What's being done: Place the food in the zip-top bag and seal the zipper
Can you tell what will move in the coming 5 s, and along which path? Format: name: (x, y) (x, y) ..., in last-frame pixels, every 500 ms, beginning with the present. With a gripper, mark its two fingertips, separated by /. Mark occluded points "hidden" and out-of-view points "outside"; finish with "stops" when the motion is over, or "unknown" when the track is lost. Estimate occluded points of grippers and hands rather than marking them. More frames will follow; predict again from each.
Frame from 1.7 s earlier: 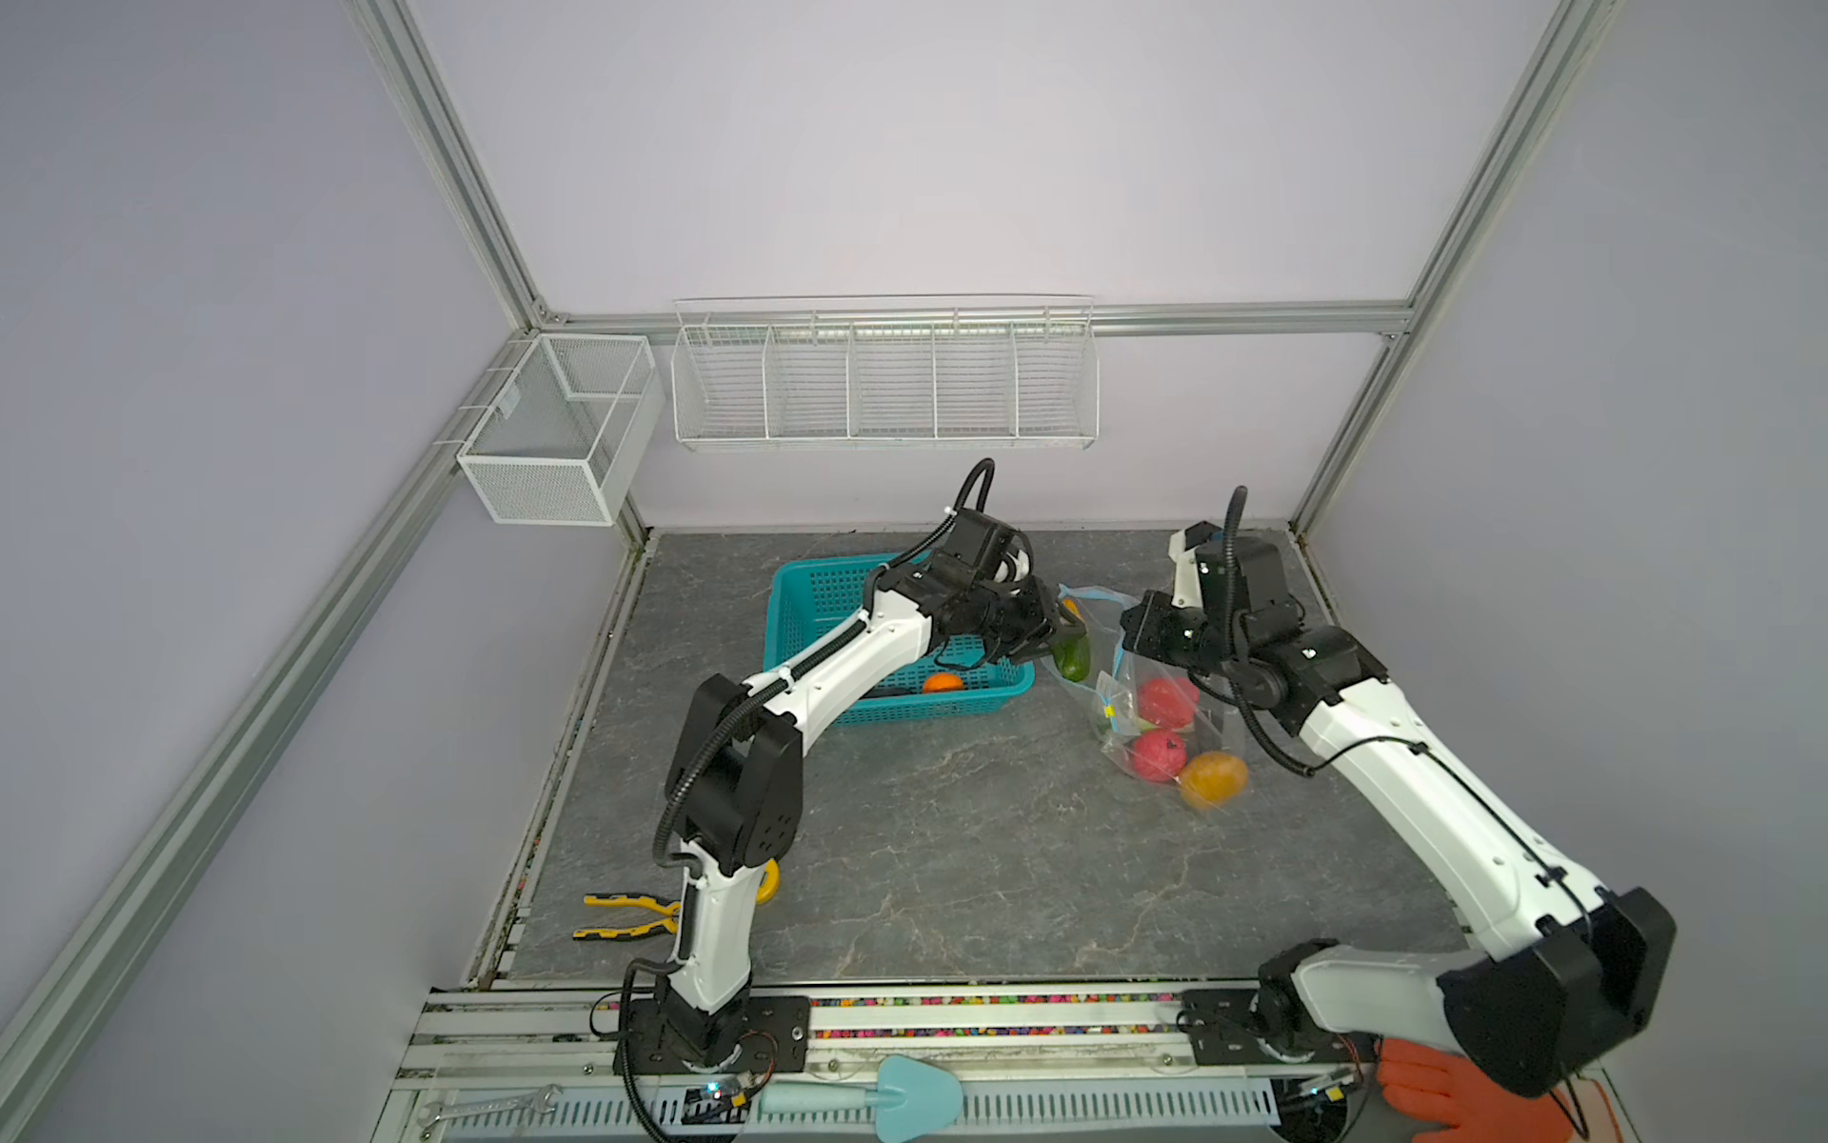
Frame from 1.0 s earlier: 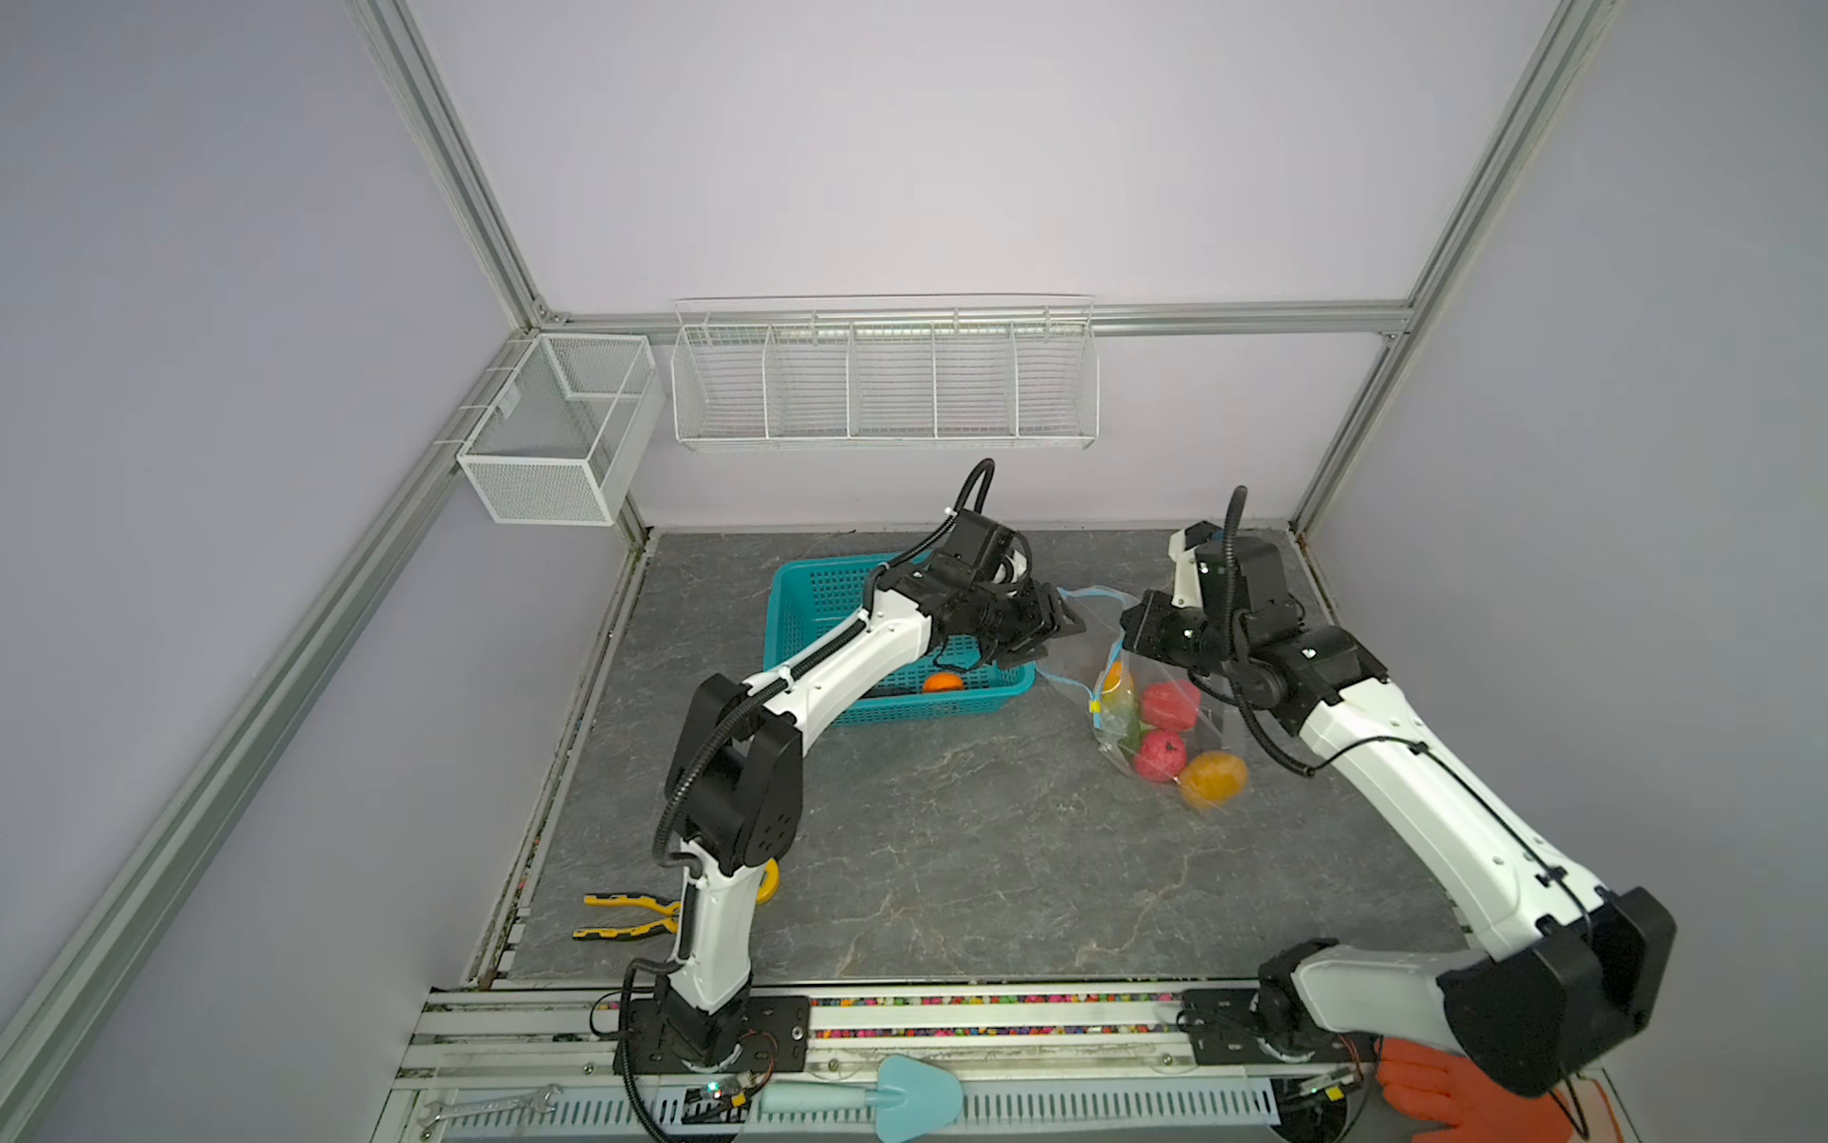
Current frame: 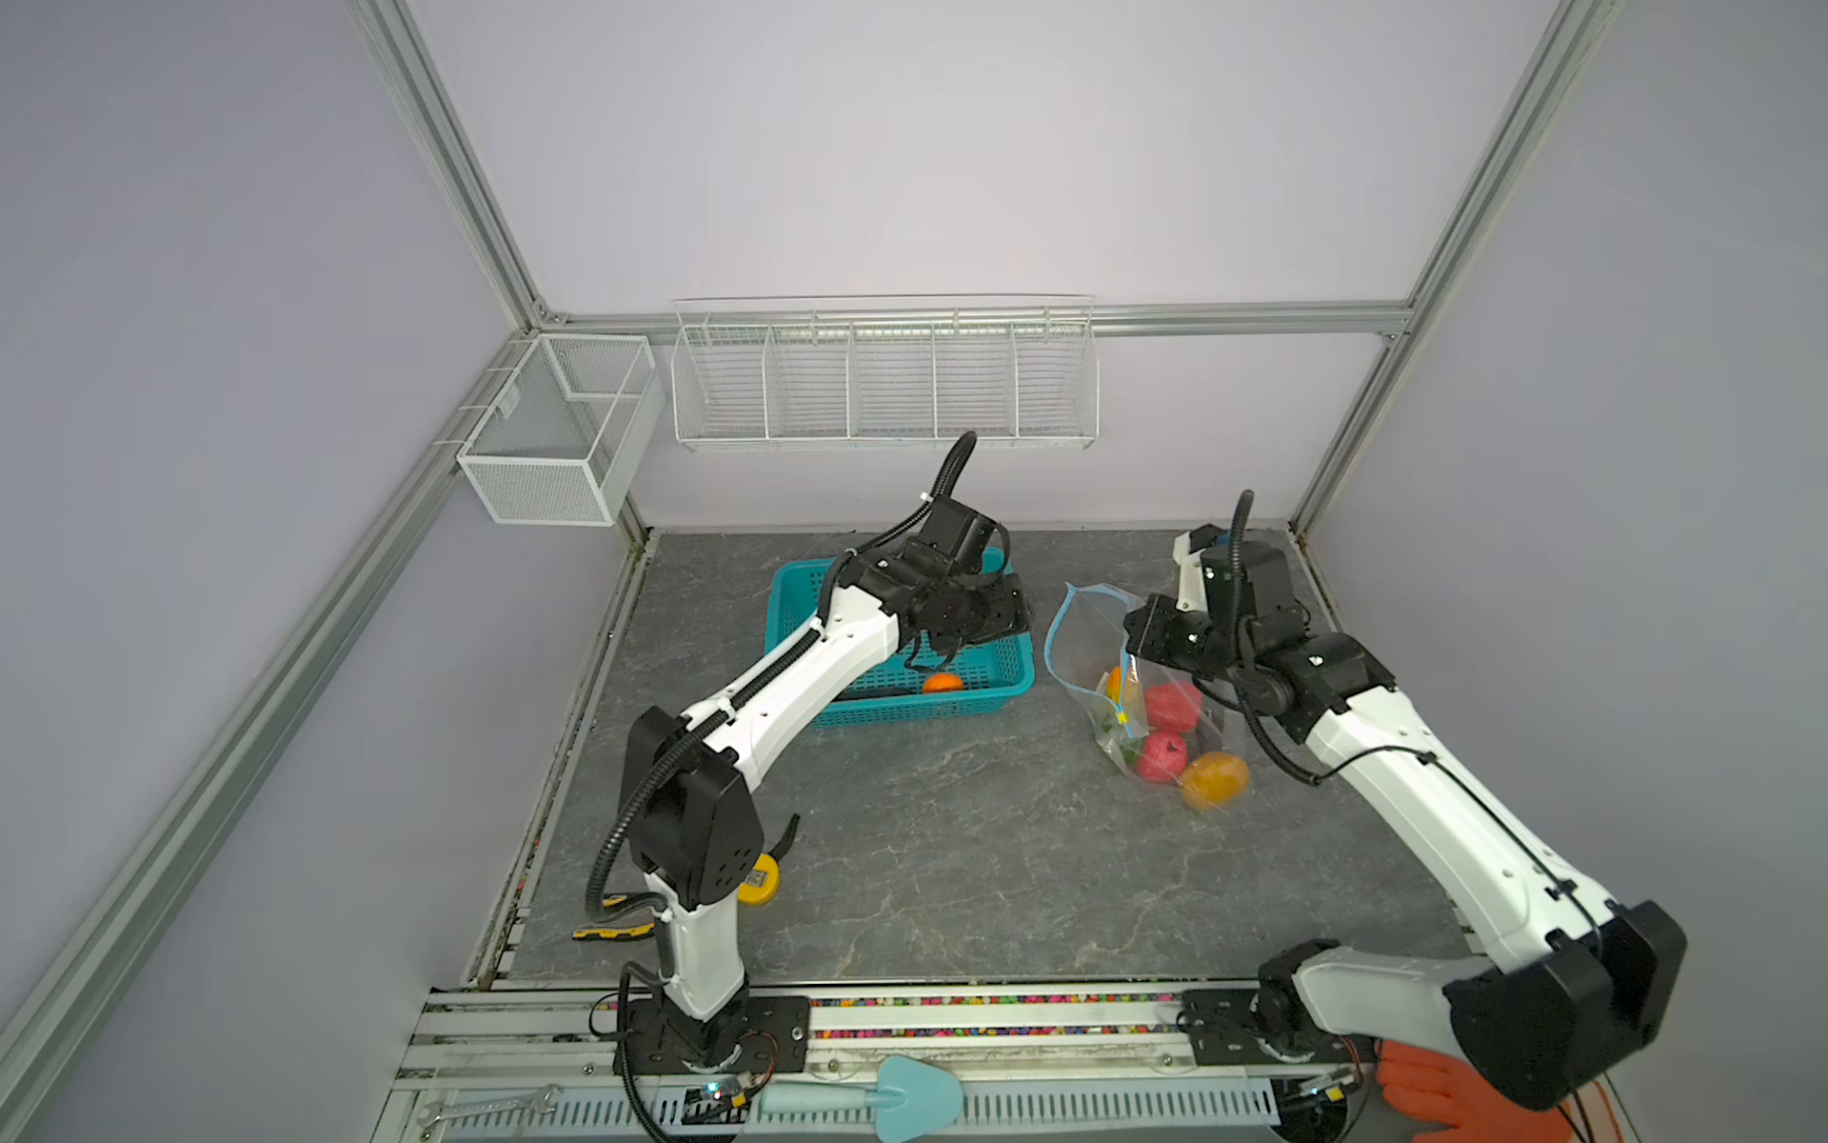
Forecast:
orange toy carrot: (943, 680) (943, 680) (943, 680) (948, 680) (948, 680) (951, 672) (948, 658) (947, 655) (945, 652) (978, 649) (1011, 647)
left gripper: (1028, 603)/(1014, 634) (991, 623)/(965, 652) (974, 672)/(928, 683) (971, 677)/(928, 683) (965, 680)/(934, 683) (968, 669)/(937, 674) (964, 654)/(933, 660) (962, 649)/(932, 654) (960, 643)/(931, 649) (989, 637)/(967, 651) (1018, 632)/(1003, 653)

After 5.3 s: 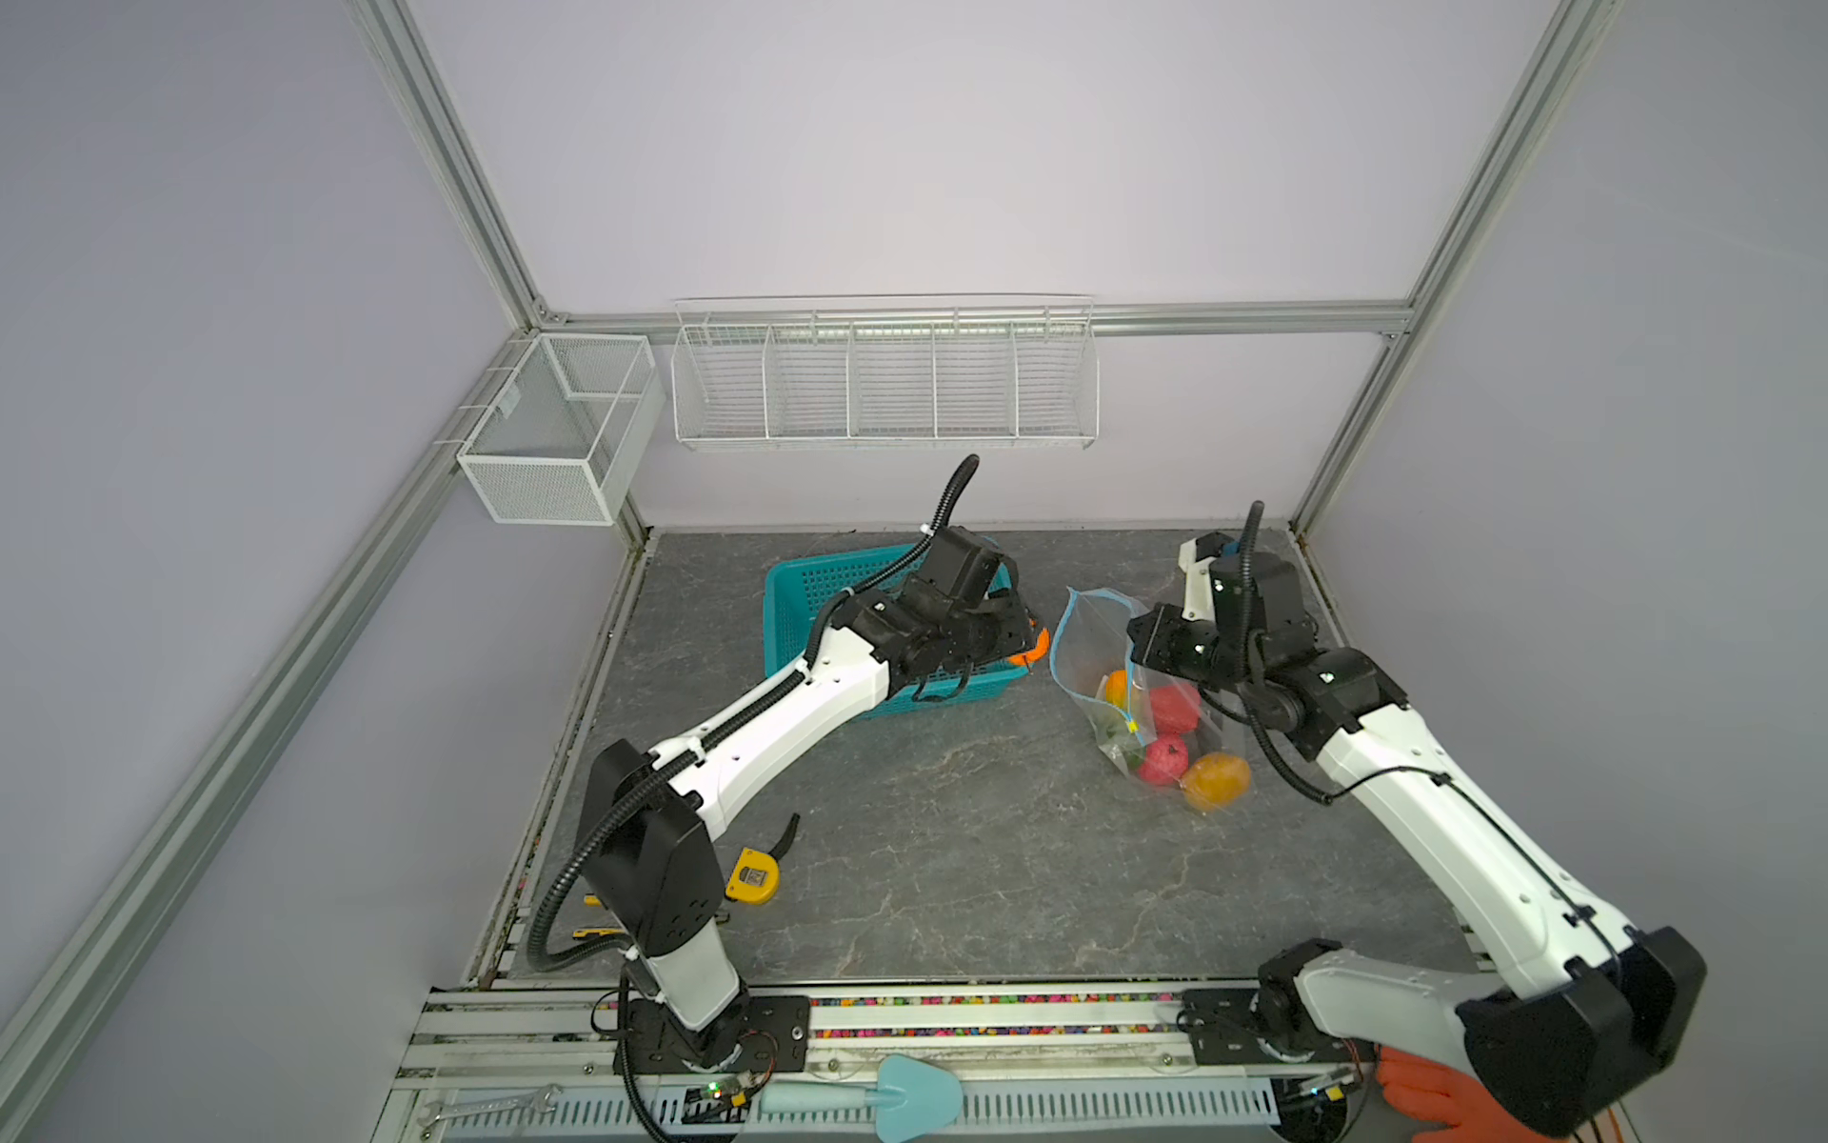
orange toy carrot: (1028, 646) (1071, 650) (1097, 652) (1100, 657) (1097, 669) (1091, 686) stops
left gripper: (1034, 629)/(1023, 654) (1076, 633)/(1066, 658) (1102, 634)/(1094, 660) (1108, 640)/(1097, 663) (1109, 636)/(1098, 667) (1111, 629)/(1100, 669) (1043, 586)/(1031, 620) (976, 627)/(947, 641) (930, 660)/(889, 658) (924, 675)/(883, 665) (917, 677)/(883, 663)

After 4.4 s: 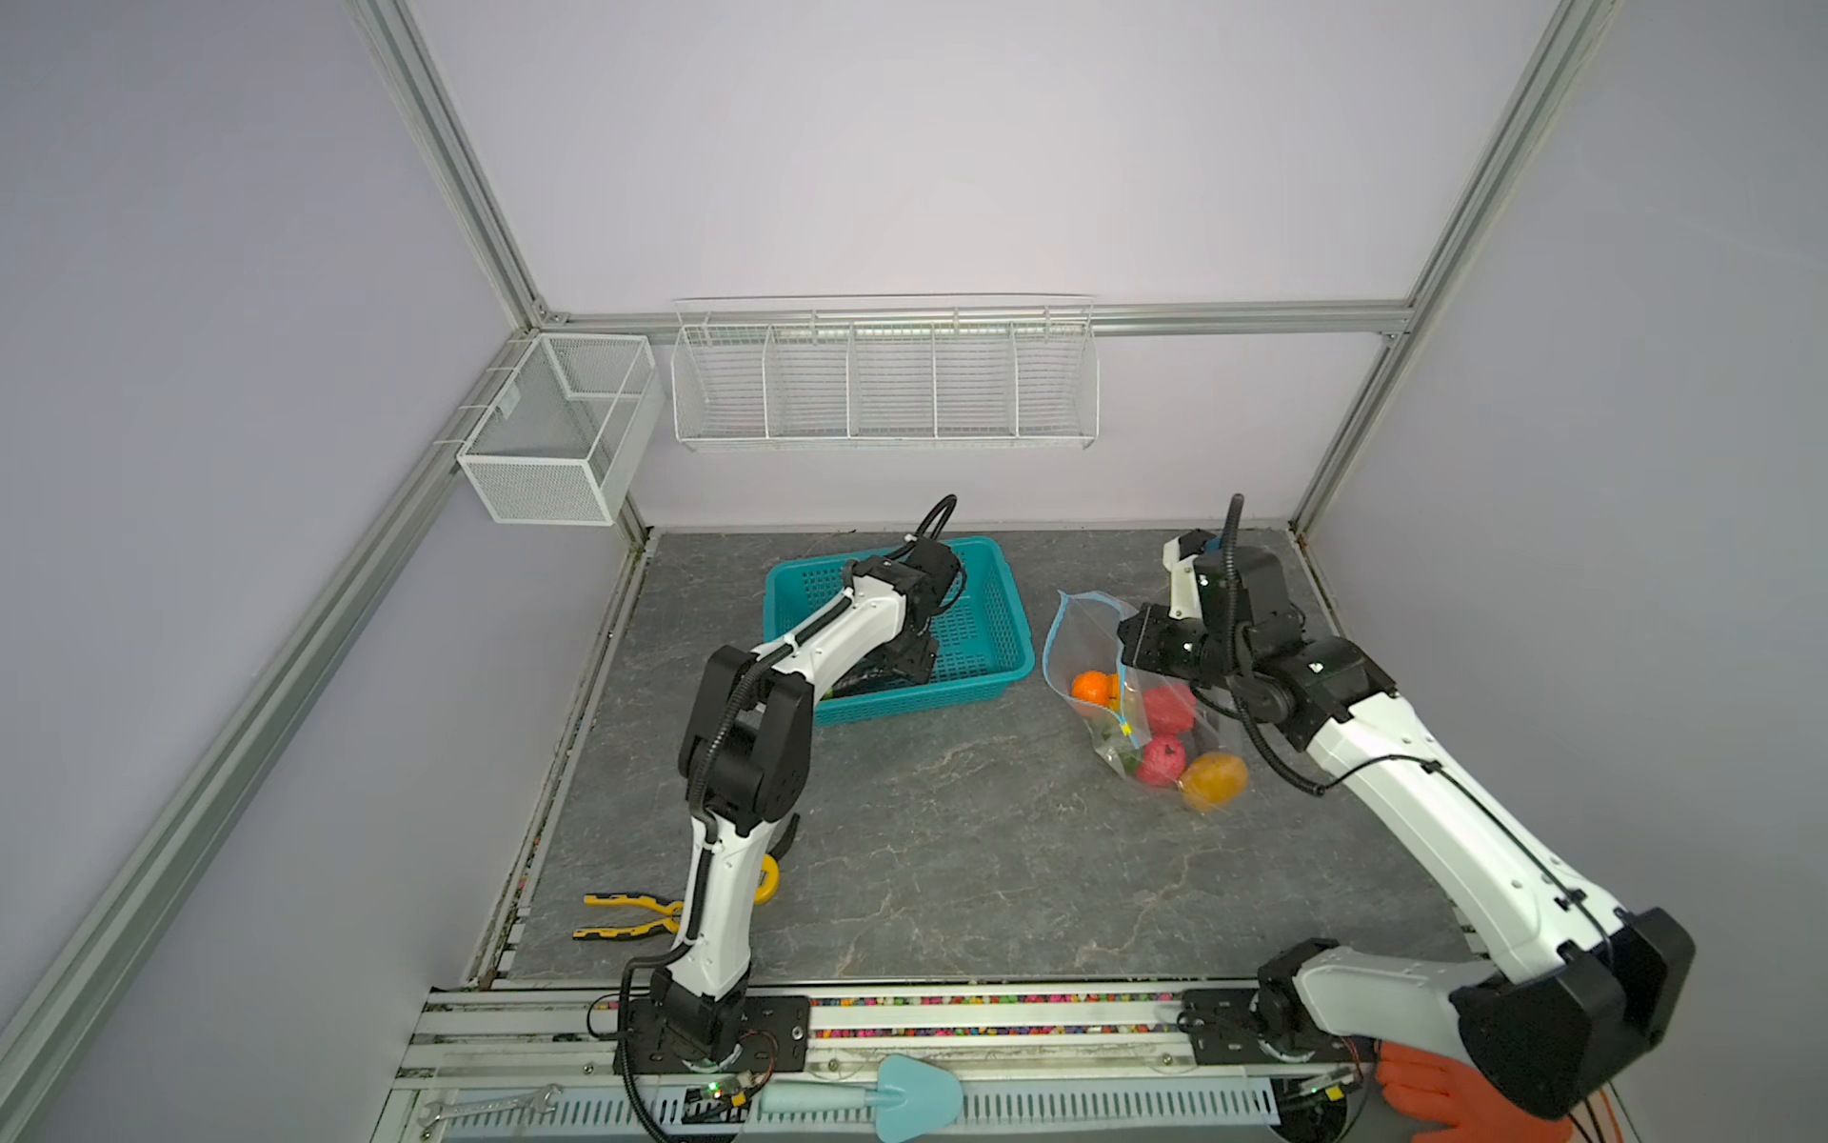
dark eggplant with green stem: (874, 677) (874, 677) (876, 673) (877, 672) (879, 672) (880, 665) (887, 642) (944, 603) (1011, 581) (1043, 582) (1053, 591)
left gripper: (925, 674)/(883, 666) (918, 677)/(883, 663) (912, 670)/(880, 658) (909, 669)/(880, 657) (906, 671)/(875, 662) (899, 662)/(872, 656) (901, 637)/(876, 634) (958, 601)/(933, 601) (1025, 584)/(1001, 590) (1057, 588)/(1035, 597) (1067, 597)/(1044, 605)

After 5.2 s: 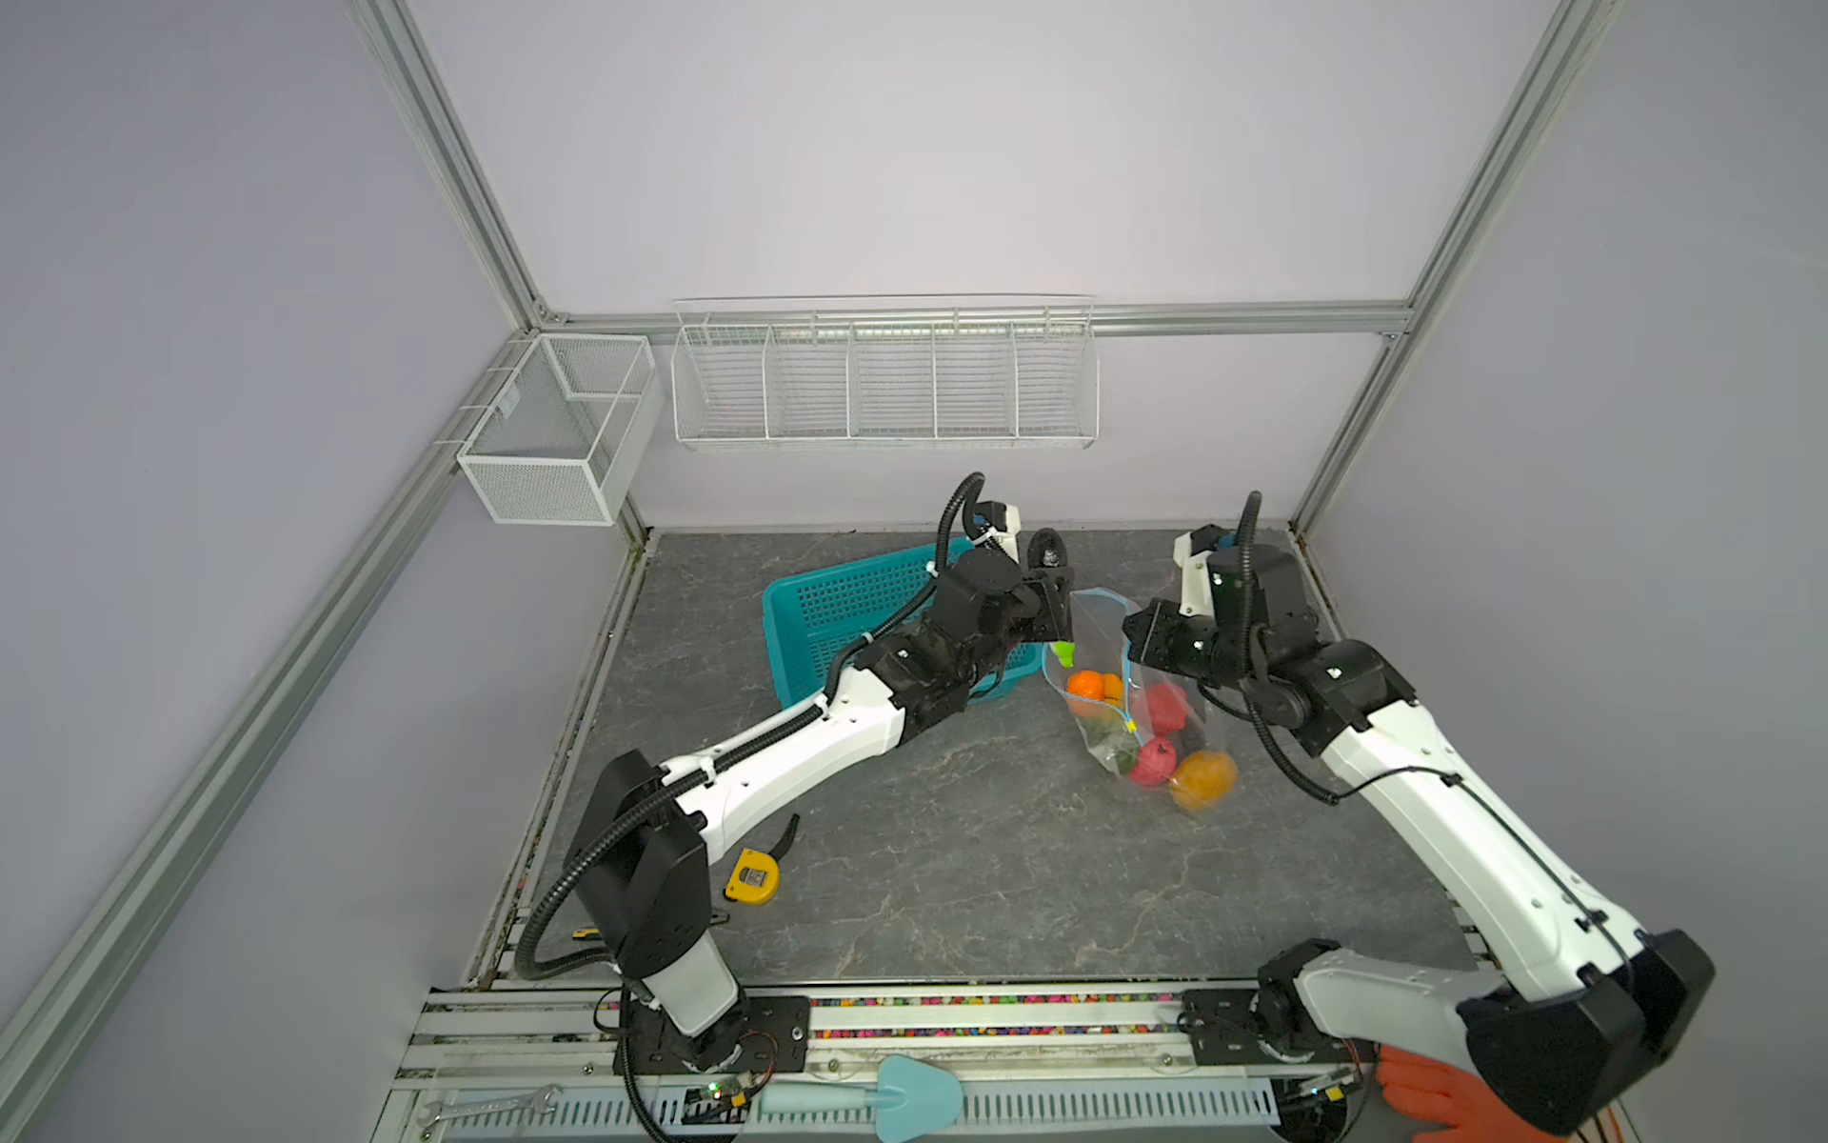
clear zip-top bag: (1137, 700) (1138, 701) (1139, 702) (1140, 703) (1140, 702) (1140, 701) (1139, 700) (1135, 700) (1134, 698) (1120, 702) (1098, 709)
green and yellow papaya: (1117, 700) (1116, 700) (1115, 700) (1114, 700) (1113, 699) (1112, 698) (1111, 697) (1111, 697) (1109, 696) (1097, 700) (1079, 711)
orange toy carrot: (1085, 683) (1084, 686) (1084, 689) (1083, 692) (1084, 696) (1085, 700) (1085, 702) (1085, 700) (1085, 698) (1079, 714) (1069, 741)
dark eggplant with green stem: (1054, 594) (1065, 612) (1077, 631) (1088, 649) (1107, 673) (1125, 698) (1140, 718) (1140, 720) (1140, 720) hidden hidden
yellow-orange potato: (1202, 777) (1201, 777) (1201, 777) (1200, 777) (1199, 777) (1198, 777) (1197, 777) (1195, 777) (1194, 776) (1168, 782) (1124, 794)
left gripper: (1068, 600)/(1045, 609) (1080, 613)/(1057, 623) (1091, 627)/(1068, 637) (1102, 640)/(1080, 652) (1104, 640)/(1081, 659) (1105, 640)/(1082, 666) (1096, 638)/(1078, 672) (1063, 638)/(1060, 674) (1057, 642)/(1057, 666) stops

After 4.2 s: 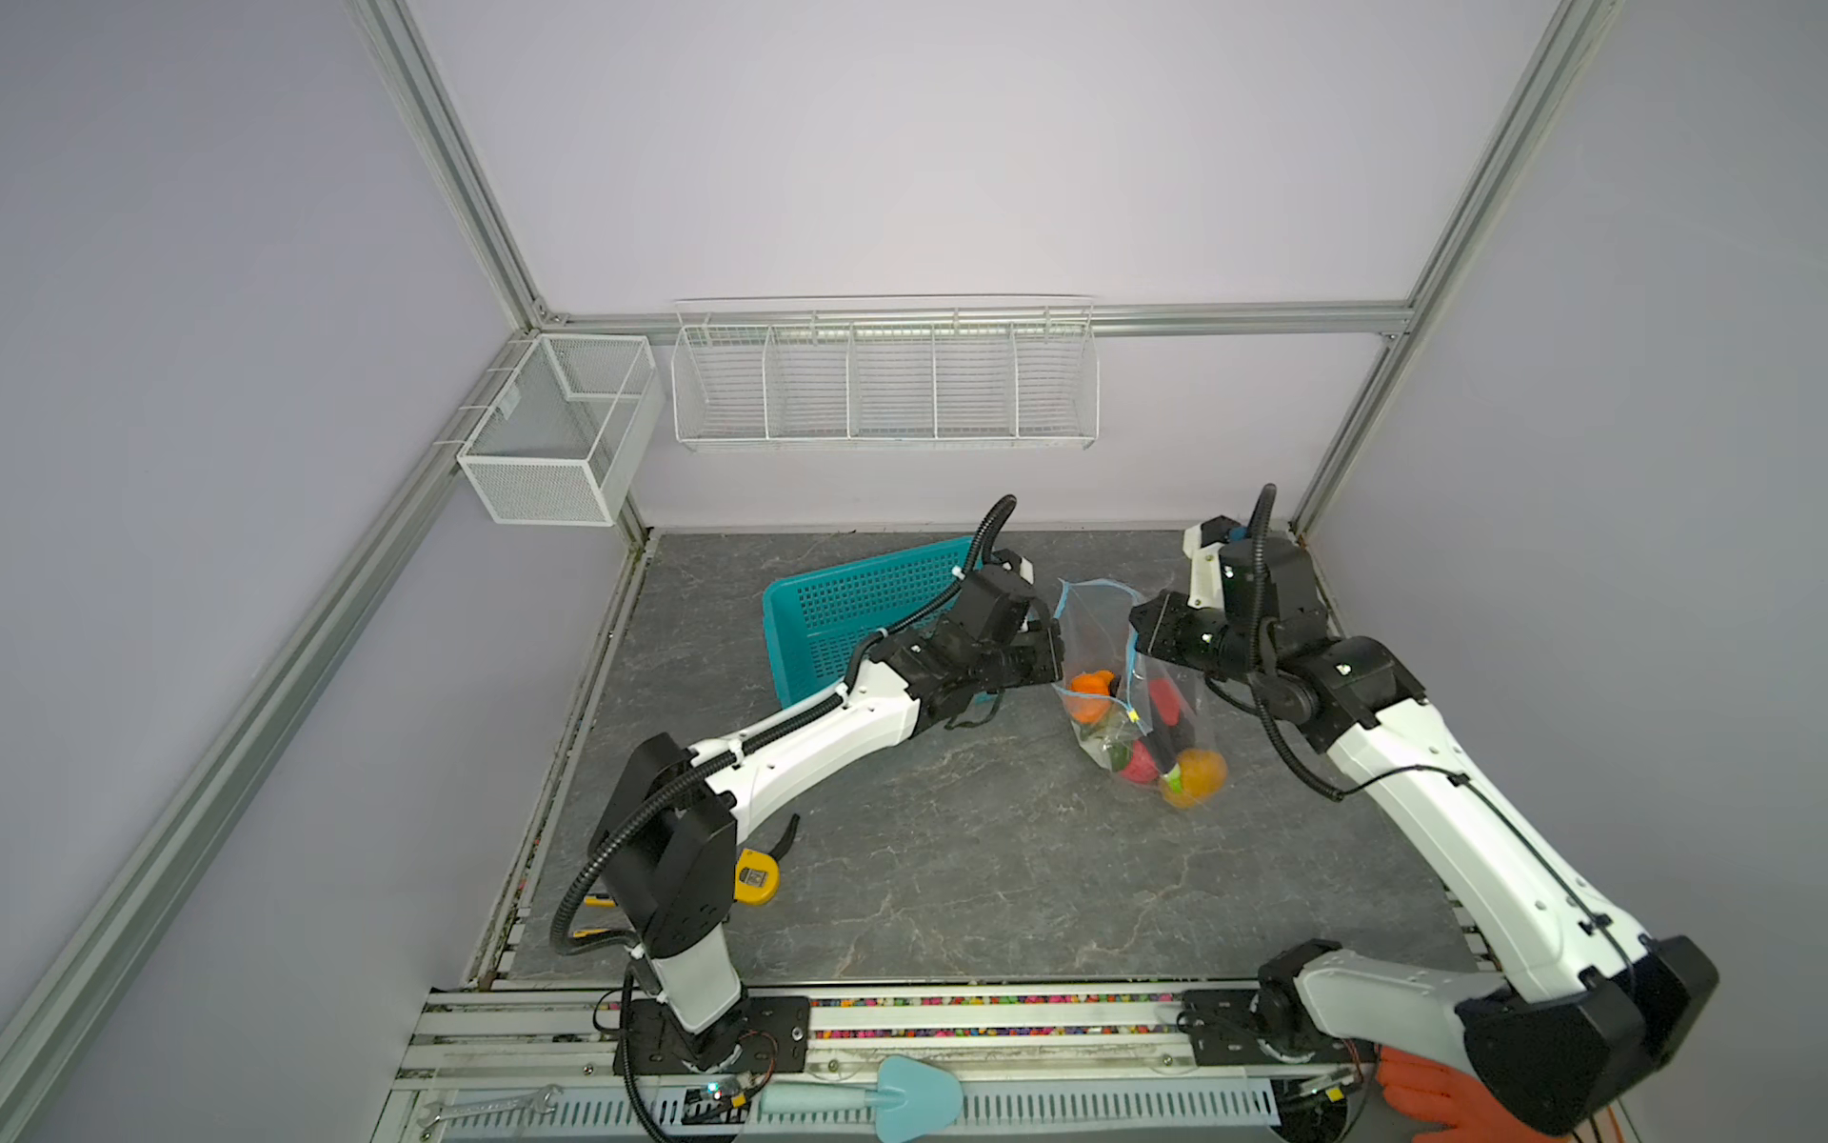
clear zip-top bag: (1134, 697) (1111, 704) (1089, 712) (1061, 716) (1012, 710) (991, 711) stops
green and yellow papaya: (1108, 694) (1090, 705) (1071, 715) (1047, 724) (998, 730) (975, 733) stops
orange toy carrot: (1085, 697) (1075, 725) (1065, 752) (1048, 774) (1003, 769) (978, 772) (958, 776) (961, 776) (968, 774) stops
red bell pepper: (1162, 700) hidden hidden hidden hidden hidden (994, 754) stops
yellow-orange potato: (1194, 774) (1150, 787) (1106, 799) (1063, 809) (1025, 811) (1001, 813) (981, 814) stops
left gripper: (1060, 643)/(1060, 660) (1060, 644)/(1060, 659) (1060, 645)/(1060, 658) (1047, 647)/(1047, 658) (986, 651)/(986, 662) (967, 649)/(967, 661) (958, 646)/(958, 658) (964, 640)/(964, 652) stops
right gripper: (1131, 614)/(1131, 626) (1114, 626)/(1114, 636) (1096, 637)/(1096, 646) (1072, 643)/(1072, 651) (1016, 626)/(1016, 635) (999, 622)/(1008, 641) (990, 620)/(1011, 652) (1045, 683)/(1045, 716) (1092, 747)/(1070, 776) (1049, 750)/(1033, 768) (1045, 735)/(1043, 744)

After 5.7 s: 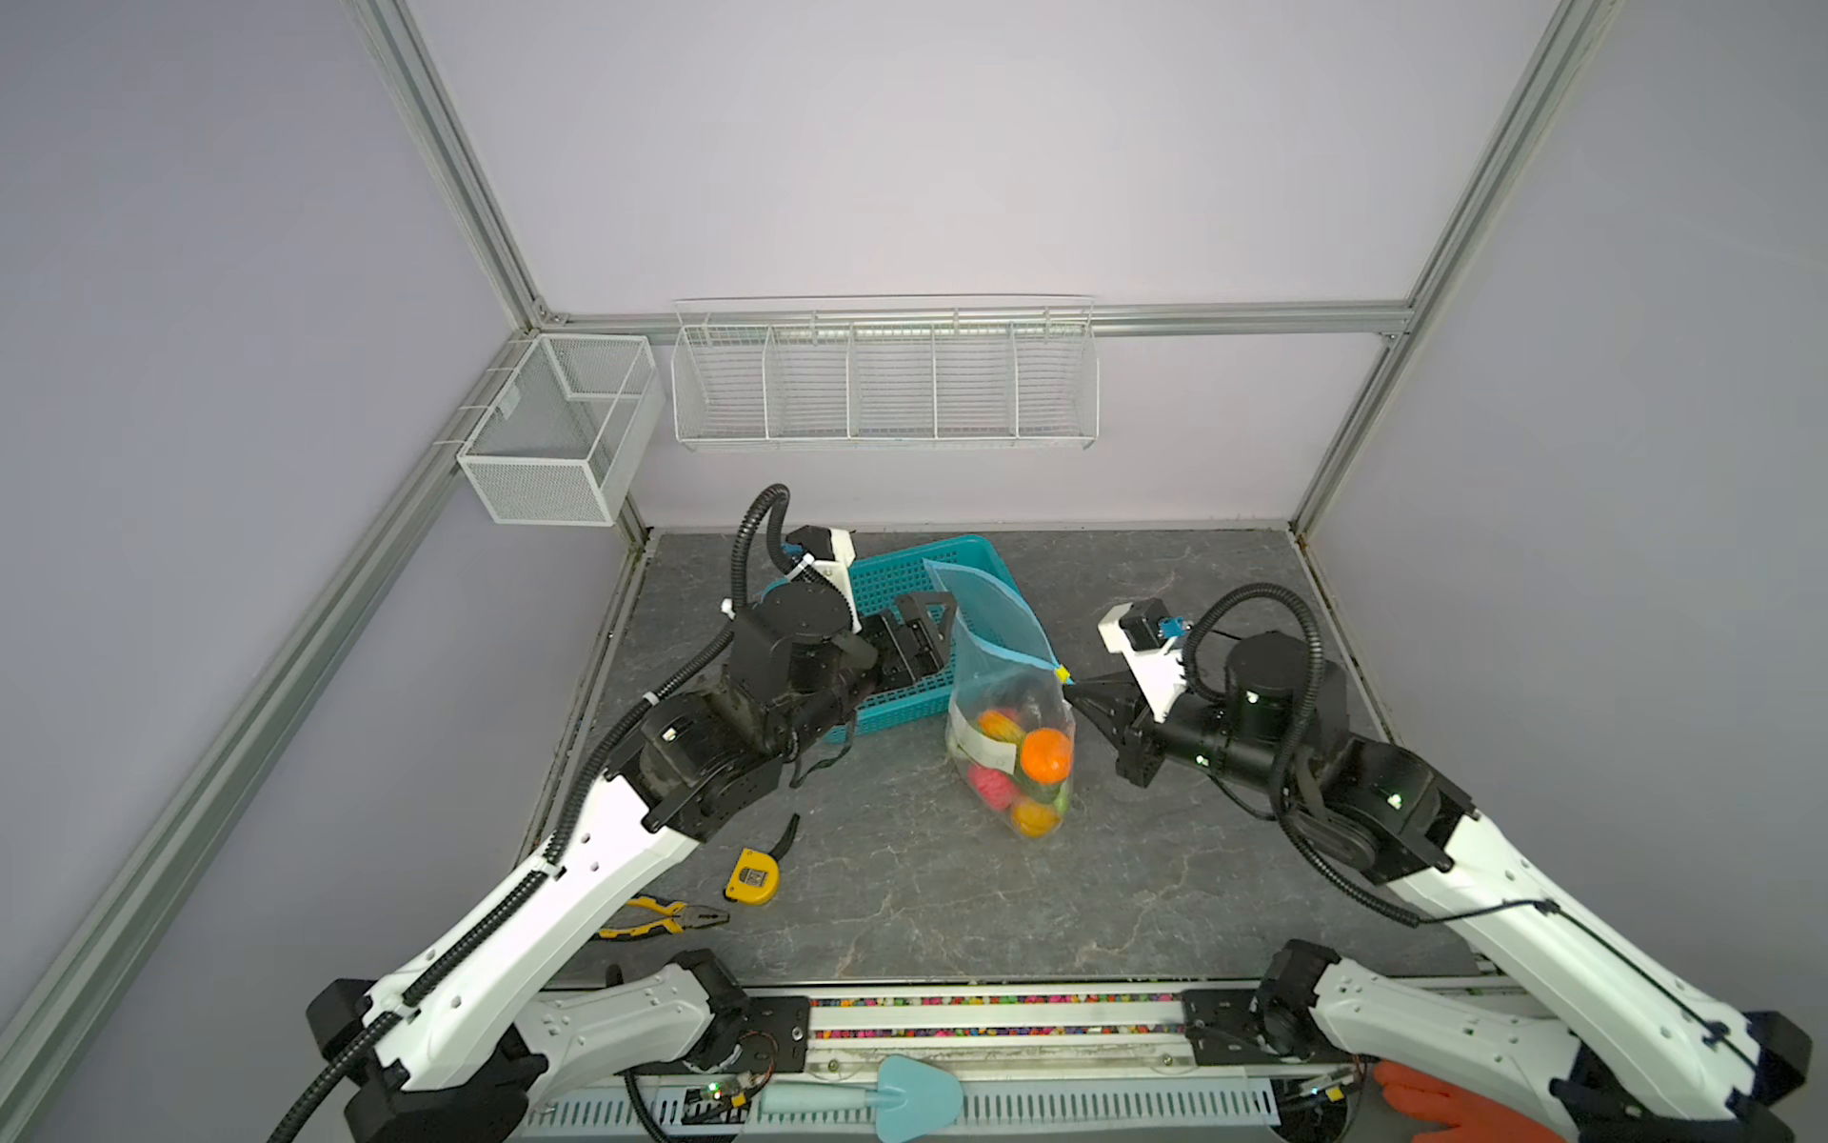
green and yellow papaya: (1008, 732) (1027, 758) (1036, 758) (1043, 752) (1037, 737) (1043, 725) (1046, 719) (1048, 717) (1046, 721) (1024, 737) (997, 754)
orange toy carrot: (1045, 754) (1062, 773) (1076, 766) (1088, 752) (1085, 726) (1092, 714) (1097, 711) (1097, 707) (1095, 710) (1074, 724) (1048, 734)
dark eggplant with green stem: (1034, 734) (1053, 751) (1061, 747) (1065, 737) (1060, 717) (1065, 705) (1065, 703) (1063, 703) (1057, 706) (1035, 722) (1005, 737)
pinkish red apple: (991, 786) (1015, 814) (1031, 814) (1045, 806) (1045, 789) (1051, 776) (1052, 772) (1057, 769) (1056, 769) (1035, 787) (1011, 806)
red bell pepper: hidden hidden hidden hidden hidden hidden hidden (1020, 719) (1013, 724) (989, 741) (960, 760)
yellow-orange potato: (1034, 814) (1065, 843) (1084, 836) (1100, 820) (1097, 794) (1100, 779) (1100, 773) (1103, 763) (1102, 761) (1079, 775) (1051, 789)
left gripper: (943, 597)/(948, 660) (938, 590)/(932, 653) (951, 584)/(944, 646) (968, 577)/(963, 640) (1031, 606)/(1014, 660) (1073, 609)/(1044, 654) (1088, 612)/(1054, 648) (1083, 616)/(1063, 637) (1079, 621)/(1070, 631) (1068, 629)/(1059, 638) (1054, 634)/(1045, 643)
right gripper: (1065, 683)/(1065, 692) (1061, 681)/(1061, 692) (1069, 669)/(1069, 679) (1080, 654)/(1080, 663) (1085, 640)/(1085, 649) (1101, 621)/(1101, 630) (1110, 612)/(1110, 620) (1108, 609)/(1108, 619) (1109, 601)/(1107, 623) stops

